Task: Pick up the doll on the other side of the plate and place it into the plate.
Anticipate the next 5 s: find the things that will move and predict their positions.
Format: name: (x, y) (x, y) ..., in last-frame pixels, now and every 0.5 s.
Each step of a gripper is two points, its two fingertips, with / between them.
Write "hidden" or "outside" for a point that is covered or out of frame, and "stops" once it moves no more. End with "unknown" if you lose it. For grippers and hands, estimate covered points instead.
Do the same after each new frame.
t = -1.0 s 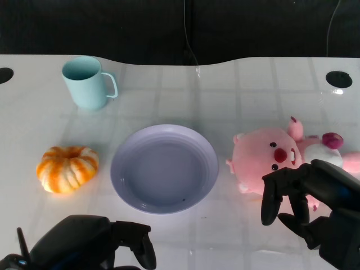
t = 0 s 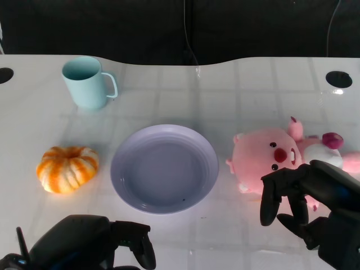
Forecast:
pink plush doll: (285, 162) (285, 162) (285, 162) (285, 161) (284, 155) (282, 144) (276, 130) (268, 114) (224, 112) (171, 132) (158, 157)
left gripper: (139, 269)/(151, 267) (139, 269)/(151, 268) (137, 269)/(151, 269) (136, 269)/(150, 269) (137, 269)/(149, 267) (135, 269)/(149, 269) (137, 269)/(151, 269) (139, 269)/(152, 269) (141, 269)/(154, 269) (145, 269)/(159, 269) (149, 269)/(163, 269)
right gripper: (278, 216)/(265, 224) (280, 199)/(265, 160) (294, 190)/(281, 119) (307, 189)/(296, 130) (300, 171)/(292, 135) (296, 153)/(292, 126) (291, 138)/(286, 111) (286, 125)/(279, 94) (248, 123)/(236, 89) (197, 139)/(181, 105) (178, 154)/(155, 120)

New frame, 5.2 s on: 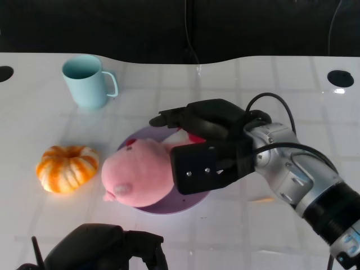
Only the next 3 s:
left gripper: (150, 269)/(164, 269) (150, 269)/(165, 269) (152, 269)/(166, 269) (150, 269)/(164, 269) (147, 269)/(161, 269) (144, 269)/(157, 269) (142, 269)/(155, 269)
right gripper: (177, 157)/(151, 123) (192, 170)/(157, 110) (234, 179)/(207, 131) (272, 201)/(251, 190) (287, 219)/(271, 224) (289, 221)/(273, 227) (290, 222)/(274, 229)

